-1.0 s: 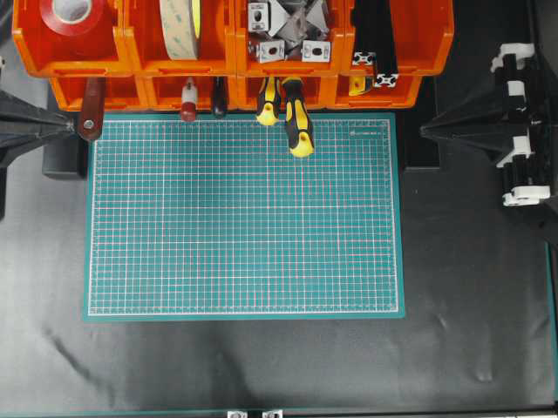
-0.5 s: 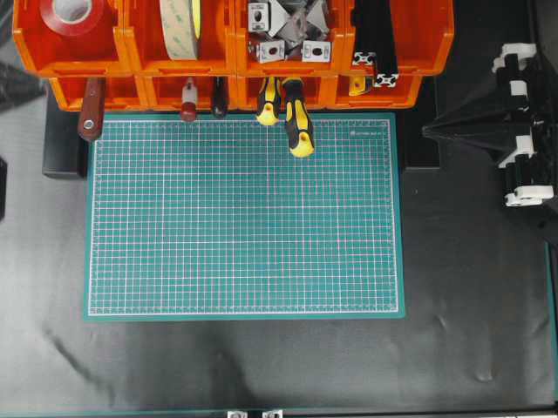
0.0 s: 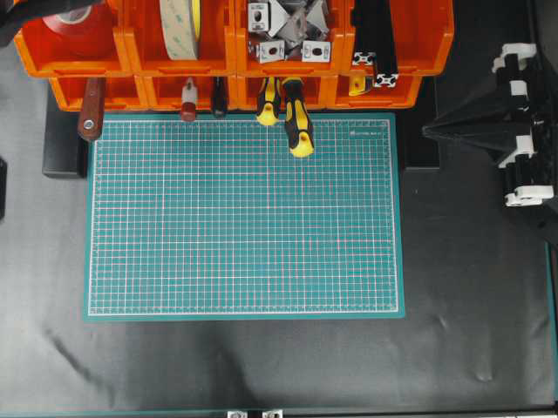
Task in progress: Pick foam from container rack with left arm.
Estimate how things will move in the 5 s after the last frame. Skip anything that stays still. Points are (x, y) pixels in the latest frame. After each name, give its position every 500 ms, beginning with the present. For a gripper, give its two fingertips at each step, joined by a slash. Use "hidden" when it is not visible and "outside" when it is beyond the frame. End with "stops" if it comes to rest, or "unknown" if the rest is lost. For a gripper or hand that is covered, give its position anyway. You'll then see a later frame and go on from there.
foam tape roll: (180, 16) (180, 16) (180, 16) (181, 16) (189, 20) (203, 55) (207, 195) (212, 221) (217, 222) (234, 229) (234, 229)
robot's left gripper: outside outside/(167, 5) (172, 7)/(207, 3) (184, 10)/(220, 6) outside (213, 66)/(218, 81) (206, 233)/(206, 259) (217, 252)/(216, 274) (216, 250)/(215, 272) (224, 226)/(216, 290) (223, 226)/(215, 291)
robot's right gripper: (434, 118)/(433, 107) (435, 126)/(434, 114) (436, 131)/(434, 119) (436, 134)/(434, 122) (437, 138)/(435, 126) (438, 142)/(436, 130) (442, 138)/(440, 126) stops

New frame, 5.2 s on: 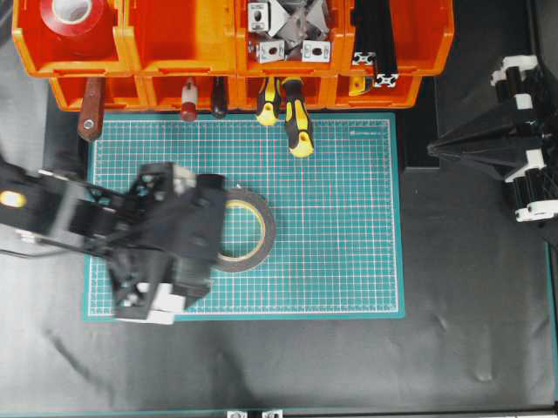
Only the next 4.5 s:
robot's left gripper: (216, 230)/(206, 297) (158, 214)/(133, 286) (57, 173)/(25, 251) (11, 117)/outside (18, 121)/outside (21, 118)/outside (23, 120)/outside (24, 120)/outside (25, 121)/(1, 196) (28, 123)/(4, 197)

